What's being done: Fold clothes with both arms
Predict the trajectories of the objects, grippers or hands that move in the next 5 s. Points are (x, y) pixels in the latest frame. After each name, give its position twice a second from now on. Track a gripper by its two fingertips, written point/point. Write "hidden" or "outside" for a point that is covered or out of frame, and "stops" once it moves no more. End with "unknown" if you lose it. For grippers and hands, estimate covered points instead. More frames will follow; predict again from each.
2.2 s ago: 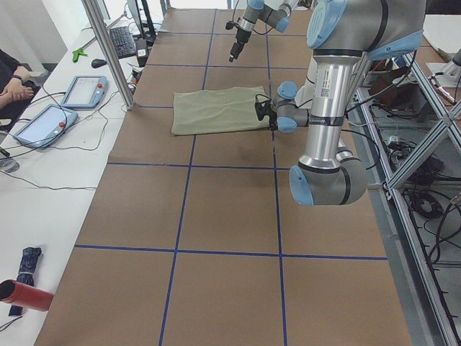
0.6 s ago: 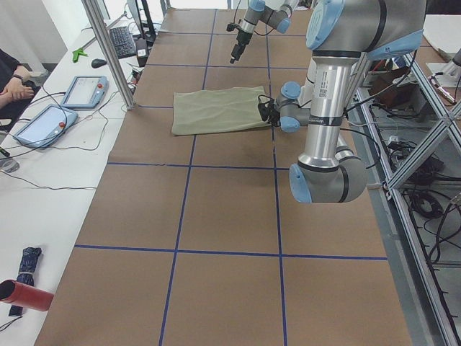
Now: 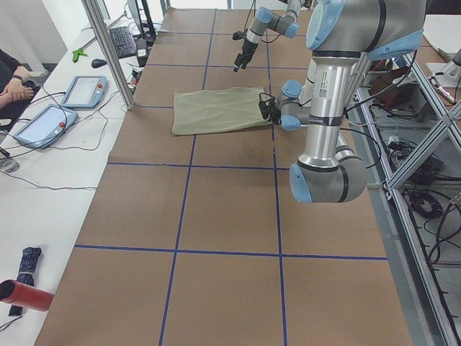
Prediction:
olive green garment: (220, 110) (220, 110) (220, 110) (220, 110) (220, 110) (220, 110) (220, 110) (226, 107) (233, 103) (236, 101) (233, 105)
robot's left gripper: (270, 120)/(270, 120) (269, 118)/(269, 118) (269, 117)/(268, 117) (269, 117)/(269, 117) (269, 118)/(269, 117) (269, 118)/(269, 117) (269, 117)/(269, 117) (268, 111)/(268, 110) (272, 88)/(272, 88) (262, 84)/(262, 83) (240, 98)/(240, 98)
robot's right gripper: (237, 76)/(244, 74) (246, 92)/(254, 89) (253, 96)/(260, 93) (254, 96)/(260, 92) (253, 96)/(260, 91) (253, 96)/(260, 92) (255, 96)/(257, 95) (255, 89)/(256, 89) (265, 67)/(265, 67) (256, 68)/(256, 67) (241, 77)/(241, 77)

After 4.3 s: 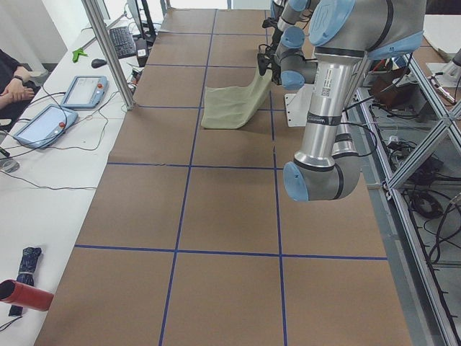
olive green garment: (237, 100) (234, 103) (231, 107) stops
robot's left gripper: (271, 81)/(271, 80) (246, 93)/(246, 93) (233, 103)/(233, 103) (227, 108)/(227, 108) (224, 111)/(224, 111) (223, 113)/(223, 112) (218, 115)/(219, 108) (211, 117)/(216, 103) stops
robot's right gripper: (264, 64)/(265, 64) (244, 74)/(245, 74) (238, 78)/(238, 78) (233, 84)/(233, 83) (225, 87)/(226, 86) (223, 86)/(223, 86) (216, 87)/(221, 82) (225, 89)/(231, 82) (240, 98)/(244, 88) (232, 99)/(236, 88) (216, 95)/(222, 85)

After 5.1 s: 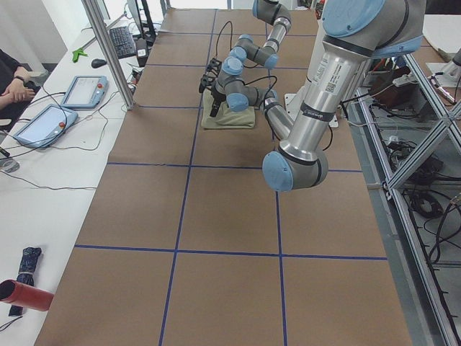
robot's right gripper: (210, 96)/(215, 85) (193, 92)/(200, 82) (206, 89)/(214, 81) (213, 89)/(219, 83) (213, 86)/(219, 82) (215, 88)/(221, 84) (217, 89)/(221, 86) (214, 84)/(214, 84) (208, 88)/(209, 88) (201, 90)/(209, 83) (213, 88)/(221, 80)

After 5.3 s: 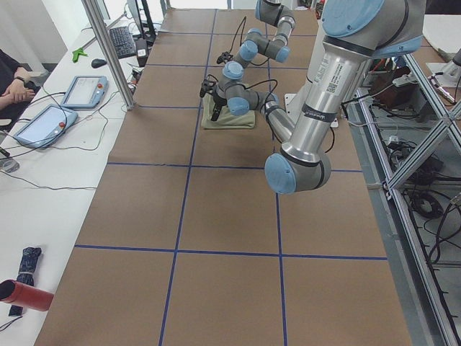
robot's left gripper: (213, 120)/(217, 106) (213, 121)/(217, 107) (213, 121)/(217, 107) (213, 121)/(217, 107) (213, 122)/(217, 108) (213, 124)/(216, 110) (212, 120)/(214, 109) (213, 121)/(214, 111) (214, 122)/(215, 114) (213, 119)/(214, 118) (211, 120)/(211, 120)
robot's right gripper: (218, 91)/(227, 84) (222, 90)/(225, 88) (218, 86)/(218, 86) (210, 93)/(214, 90) (202, 87)/(210, 79) (204, 66)/(209, 58) stops

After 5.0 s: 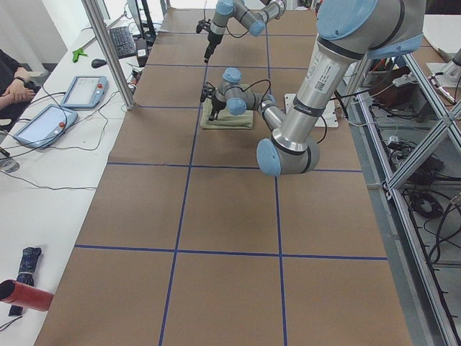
robot's left gripper: (211, 120)/(211, 120) (207, 123)/(207, 122) (206, 124)/(206, 124) (203, 125)/(205, 119) (196, 137)/(205, 124) (194, 175)/(206, 160) (206, 213)/(214, 192) (223, 222)/(228, 199) (226, 229)/(230, 205) (232, 232)/(237, 208) (240, 242)/(244, 217)
robot's right gripper: (206, 63)/(211, 55) (206, 64)/(211, 55) (206, 64)/(211, 56) (205, 59)/(208, 51) (204, 37)/(203, 29) (217, 15)/(214, 8) (235, 8)/(233, 2) stops

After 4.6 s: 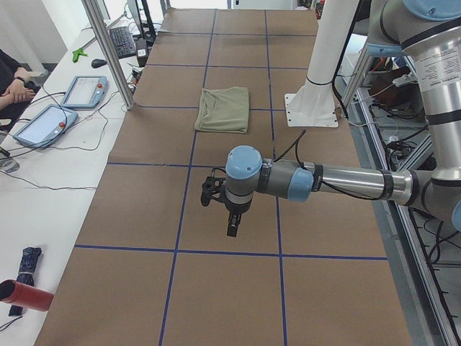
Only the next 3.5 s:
robot's left gripper: (233, 234)/(238, 210) (240, 242)/(245, 217) stops

